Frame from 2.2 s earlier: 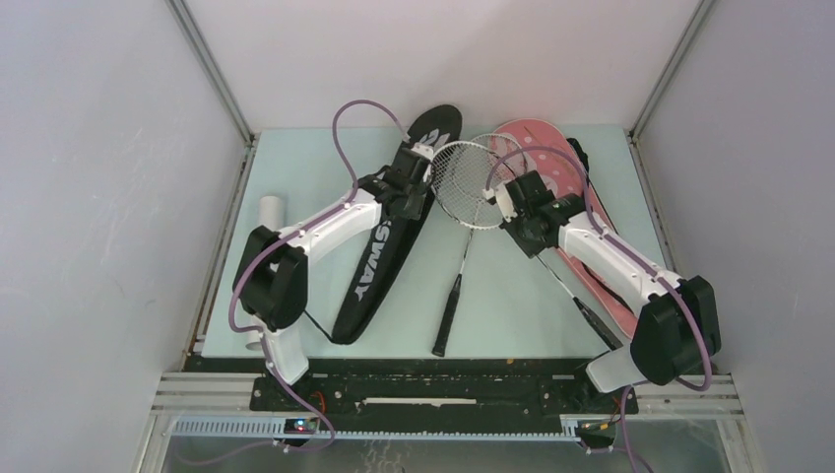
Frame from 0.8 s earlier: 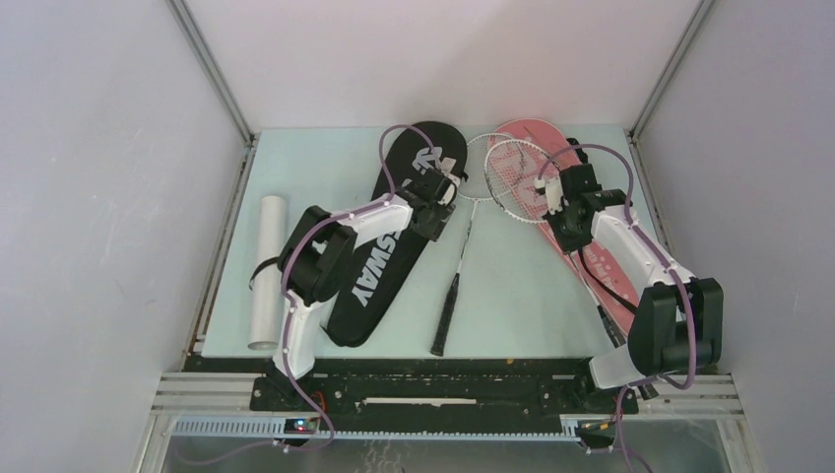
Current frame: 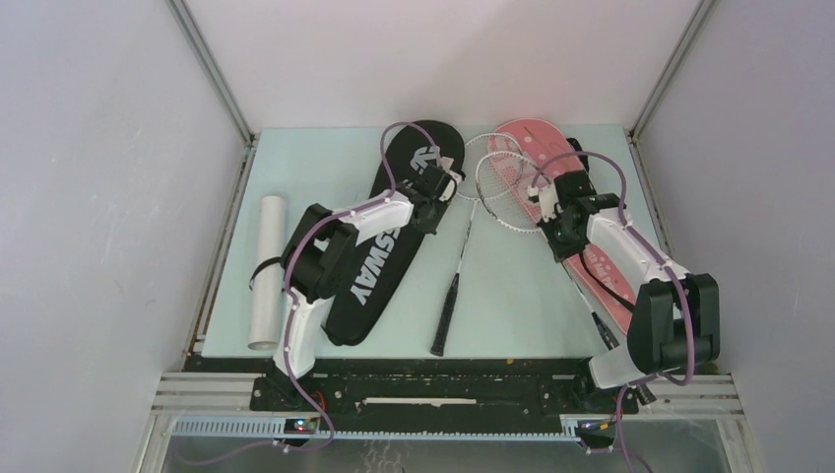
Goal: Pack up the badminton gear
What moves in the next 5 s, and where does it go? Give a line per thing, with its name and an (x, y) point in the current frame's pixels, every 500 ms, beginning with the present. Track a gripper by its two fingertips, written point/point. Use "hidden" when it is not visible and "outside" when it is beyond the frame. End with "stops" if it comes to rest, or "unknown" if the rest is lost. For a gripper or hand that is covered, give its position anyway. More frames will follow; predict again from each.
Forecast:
white badminton racket with black grip: (562, 270) (554, 286) (546, 284) (552, 284) (560, 286) (562, 288) (559, 289) (552, 287) (547, 281) stops
robot's left gripper: (427, 227)/(427, 227) (427, 219)/(427, 219) (424, 220)/(428, 221) (422, 222)/(431, 225) (430, 208)/(445, 214) (431, 211)/(435, 213) (431, 211)/(431, 211) (432, 202)/(432, 202) stops
robot's right gripper: (558, 259)/(558, 259) (540, 275)/(540, 275) (539, 272)/(539, 272) (546, 271)/(546, 271) (556, 273)/(556, 273) (556, 275)/(556, 275) (555, 276)/(555, 276) (537, 276)/(537, 276) (532, 271)/(532, 271) (540, 268)/(540, 268) (540, 269)/(540, 269)

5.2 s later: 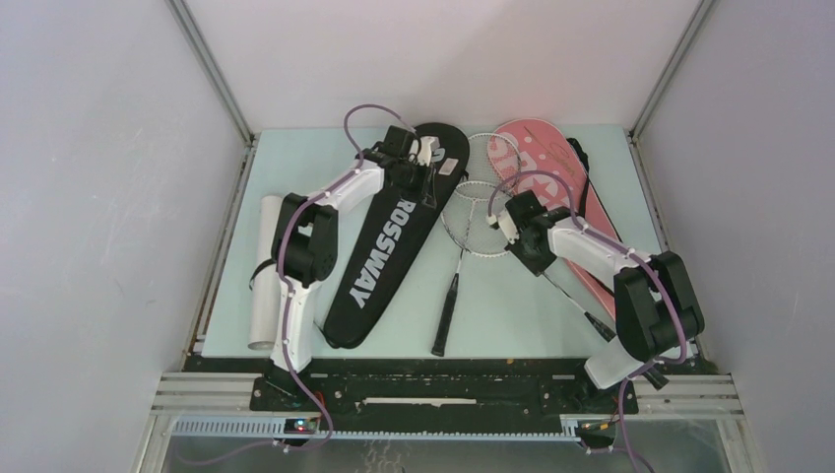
white badminton racket with black grip: (547, 280) (551, 281) (554, 282) (563, 281) (565, 281) (564, 281) (561, 281) (548, 280) (524, 272) (489, 262) (442, 252)
robot's left gripper: (431, 204)/(435, 205) (429, 211)/(440, 216) (426, 211)/(437, 216) (426, 213)/(441, 221) (426, 206)/(441, 215) (427, 210)/(437, 215) (430, 212)/(430, 212) (428, 199)/(428, 199) (432, 194)/(432, 194) (435, 202)/(435, 202) (412, 193)/(412, 193)
robot's right gripper: (541, 269)/(541, 269) (544, 270)/(544, 270) (546, 269)/(546, 269) (556, 267)/(556, 267) (558, 267)/(558, 267) (557, 267)/(557, 267) (555, 268)/(555, 268) (536, 271)/(536, 271) (526, 275)/(526, 275) (475, 251)/(475, 251) (429, 241)/(429, 241)

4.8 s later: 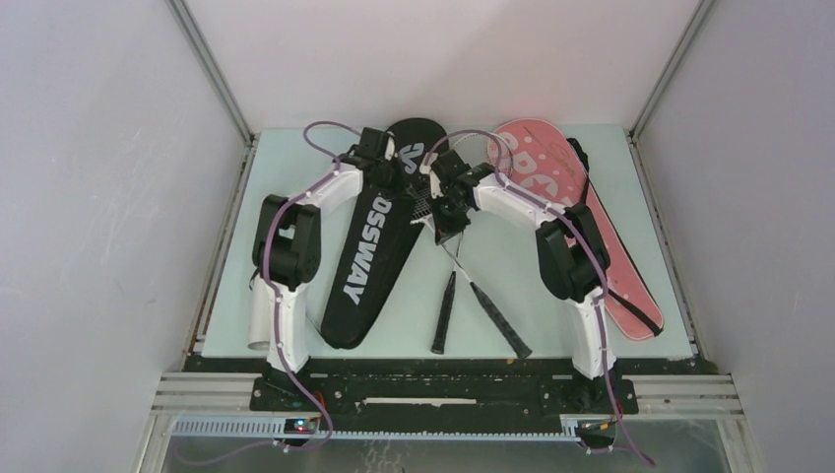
white badminton racket with black grip: (453, 256) (420, 244) (408, 233) (406, 231) (407, 232) (406, 233) (400, 230) stops
robot's left gripper: (417, 197)/(417, 197) (414, 188)/(414, 188) (412, 194)/(412, 194) (415, 186)/(415, 186) (416, 195)/(416, 195) (409, 196)/(409, 196) (405, 196)/(405, 196) (379, 207)/(397, 199) (361, 242)/(382, 255) (363, 265)/(381, 283) (370, 271)/(379, 280)
robot's right gripper: (439, 242)/(439, 242) (416, 225)/(416, 225) (406, 214)/(406, 214) (400, 208)/(410, 214) (409, 251)/(420, 254) (402, 287)/(413, 287) (395, 287)/(397, 287) (396, 277)/(396, 277) stops

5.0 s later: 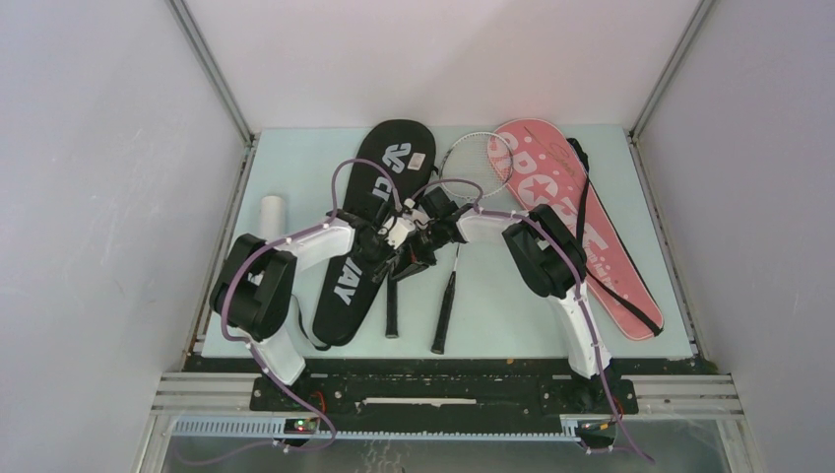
black Crossway racket bag: (374, 227) (374, 227) (377, 227) (378, 226) (375, 225) (372, 225) (370, 226) (370, 226) (370, 226) (371, 225) (382, 208)
white shuttlecock tube: (267, 272) (267, 272) (267, 272) (267, 272) (267, 272) (267, 272) (267, 272) (267, 272) (267, 272) (267, 272) (286, 278)
robot's left gripper: (370, 271)/(379, 279) (376, 275)/(376, 275) (385, 271)/(385, 271) (391, 270)/(391, 270) (385, 266)/(385, 266) (377, 264)/(377, 264) (350, 260)/(373, 266) (314, 272)/(325, 306) (323, 315)/(319, 350) (321, 322)/(318, 338) (373, 295)/(373, 295)
robot's right gripper: (398, 276)/(398, 276) (398, 276)/(398, 276) (396, 275)/(396, 275) (395, 267)/(395, 267) (384, 266)/(384, 266) (388, 261)/(395, 263) (410, 251)/(416, 252) (428, 244)/(434, 244) (436, 243)/(440, 243) (440, 240)/(445, 241) (457, 232)/(461, 233)

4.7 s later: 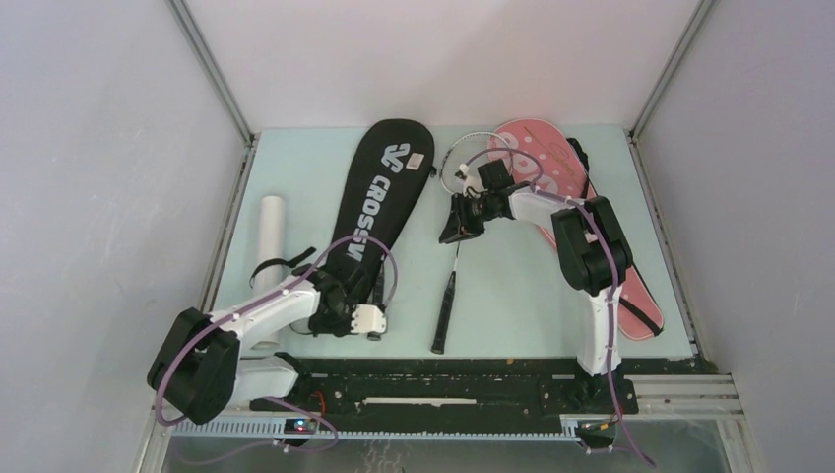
black Crossway racket bag: (372, 223) (391, 193) (398, 165) (395, 155) (395, 178) (391, 207) (385, 218) stops
white badminton racket with black grip: (389, 229) (409, 228) (435, 218) (440, 215) (434, 217) (433, 218) (424, 217) (416, 215) (414, 215) stops
white badminton racket with black grip: (462, 238) (466, 238) (476, 237) stops
white shuttlecock tube: (267, 272) (303, 284) (327, 286) (343, 277) (350, 270) stops
robot's left gripper: (326, 329)/(326, 329) (409, 246)/(409, 246) (437, 174)/(437, 174) (399, 141)/(399, 141) (408, 209)/(408, 209) (385, 261)/(395, 297) (395, 230)/(411, 266) (386, 231)/(411, 257) (378, 225)/(400, 249) (378, 229)/(394, 246) (389, 239)/(389, 239)
robot's right gripper: (442, 239)/(446, 240) (467, 218)/(471, 220) (469, 224)/(473, 225) (460, 230)/(464, 231) (458, 235)/(467, 236) (444, 258)/(455, 257) (436, 263)/(436, 263) (423, 253)/(424, 254) stops

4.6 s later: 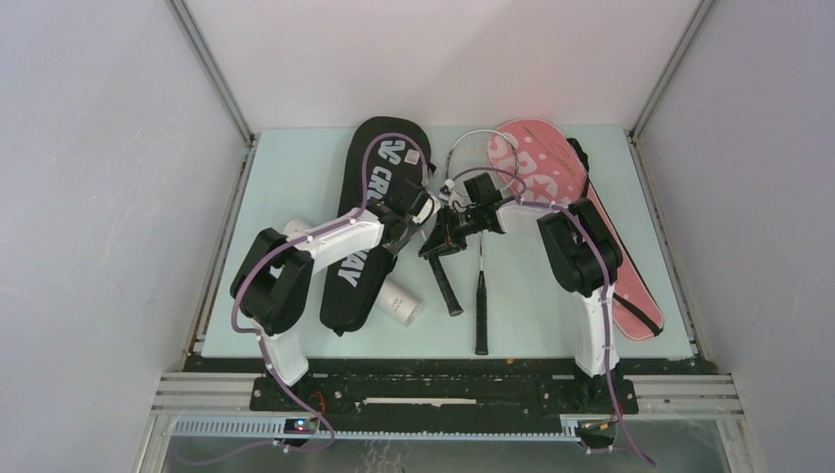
black Crossway racket bag: (376, 220) (385, 219) (392, 218) (398, 217) (413, 218) (421, 222) (417, 224) (426, 228) (443, 223) stops
white badminton racket with black grip: (412, 216) (408, 215) (407, 215) (408, 216) (422, 215) (431, 216) hidden hidden hidden hidden hidden
robot's left gripper: (382, 234)/(391, 243) (394, 234)/(394, 234) (421, 226)/(421, 226) (424, 223)/(424, 223) (450, 216)/(450, 216) (452, 222)/(452, 222) (442, 225)/(442, 225) (444, 244)/(447, 243) (435, 244)/(451, 243) (428, 250)/(445, 251) (423, 251)/(441, 251)
robot's right gripper: (423, 253)/(424, 254) (417, 249)/(419, 251) (408, 250)/(409, 251) (403, 251)/(405, 253) (425, 250)/(427, 252) (439, 244)/(441, 246) (418, 260)/(421, 262) (417, 231)/(419, 233) (430, 221)/(430, 221) (434, 229)/(445, 234) (453, 236)/(465, 240)

